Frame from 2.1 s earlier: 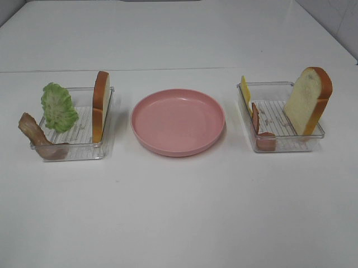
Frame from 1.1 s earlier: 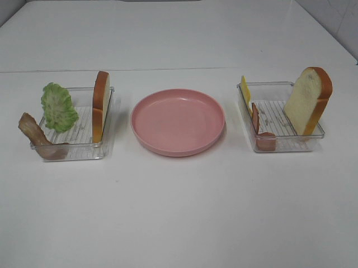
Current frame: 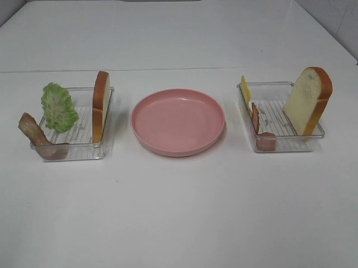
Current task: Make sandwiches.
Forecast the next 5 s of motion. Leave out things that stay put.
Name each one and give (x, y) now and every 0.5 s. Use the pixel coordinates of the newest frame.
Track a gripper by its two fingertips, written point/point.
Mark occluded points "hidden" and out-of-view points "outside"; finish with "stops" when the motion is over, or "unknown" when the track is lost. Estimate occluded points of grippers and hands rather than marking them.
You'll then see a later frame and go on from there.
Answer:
white bread slice: (101, 107) (101, 107) (101, 107) (101, 107) (101, 107) (101, 107) (97, 108) (114, 87) (139, 57) (178, 88) (186, 101)
left gripper: outside outside outside (38, 63)/(83, 61) (73, 79)/(116, 82) (79, 94)/(114, 98) (85, 94)/(102, 97) (102, 72)/(111, 73) (122, 43)/(129, 42) (158, 78)/(165, 75) (167, 92)/(174, 88)

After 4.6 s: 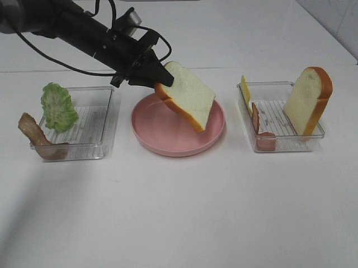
white bread slice: (186, 96) (186, 102) (186, 108) (176, 114) (180, 119) (178, 122) stops
left gripper: (166, 87)/(172, 83) (167, 93)/(174, 89) (169, 99)/(176, 95) (149, 109)/(183, 94) (148, 114)/(183, 116) (126, 83)/(164, 90) (94, 73)/(133, 79) (56, 73)/(96, 77) (18, 73)/(60, 74) (27, 98)/(61, 99) (41, 102)/(58, 102)

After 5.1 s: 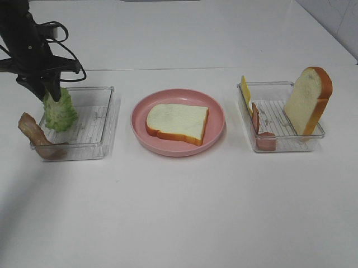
green lettuce leaf: (59, 108) (61, 106) (76, 79) (145, 56) (175, 93) (187, 113) (180, 114) (176, 117) stops
left gripper: (45, 102)/(57, 102) (49, 101)/(54, 101) (64, 72)/(69, 72) (133, 50)/(138, 47) (166, 85)/(171, 83) (175, 106)/(181, 104) (160, 108)/(177, 104) (136, 97)/(168, 95) (98, 74)/(137, 77) (54, 48)/(98, 54) (14, 63)/(43, 67)

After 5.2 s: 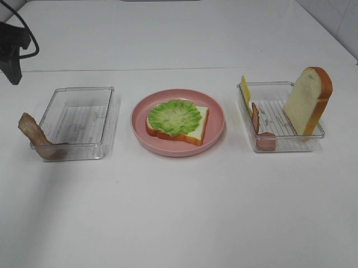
brown bacon strip: (40, 139) (40, 139) (40, 139) (40, 139) (41, 135) (44, 124) (75, 77) (138, 53) (192, 81) (194, 101) (179, 116)
left gripper: (0, 84)/(16, 85) (1, 108)/(39, 108) (13, 130)/(50, 132) (17, 131)/(49, 132) (24, 126)/(47, 127) (32, 113)/(43, 114) (71, 65)/(77, 65) (134, 41)/(139, 38) (187, 70)/(193, 68) (183, 94)/(189, 92) (161, 107)/(169, 104)

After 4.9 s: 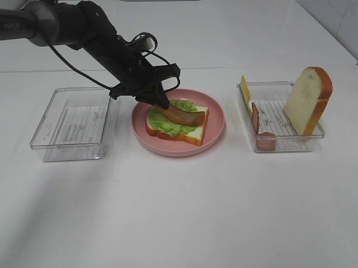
left gripper: (163, 108)/(168, 107) (148, 95)/(173, 89) (114, 63)/(155, 63) (38, 14)/(93, 21) outside outside outside outside outside outside outside

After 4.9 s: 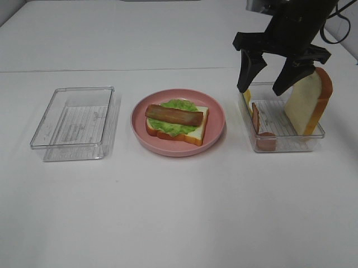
reddish bacon strip: (261, 130) (261, 130) (261, 130) (259, 118) (241, 92) (192, 75) (158, 93) (159, 106) (173, 114) (179, 117) (179, 117)
right gripper: (241, 92)/(276, 95) (246, 105)/(268, 107) (251, 118)/(261, 118) (254, 108)/(260, 109) (244, 79)/(249, 80) (194, 57)/(198, 61) (159, 75)/(164, 78) (164, 90)/(174, 93) (182, 102)/(198, 105) (191, 81)/(220, 84) (215, 67)/(249, 64)

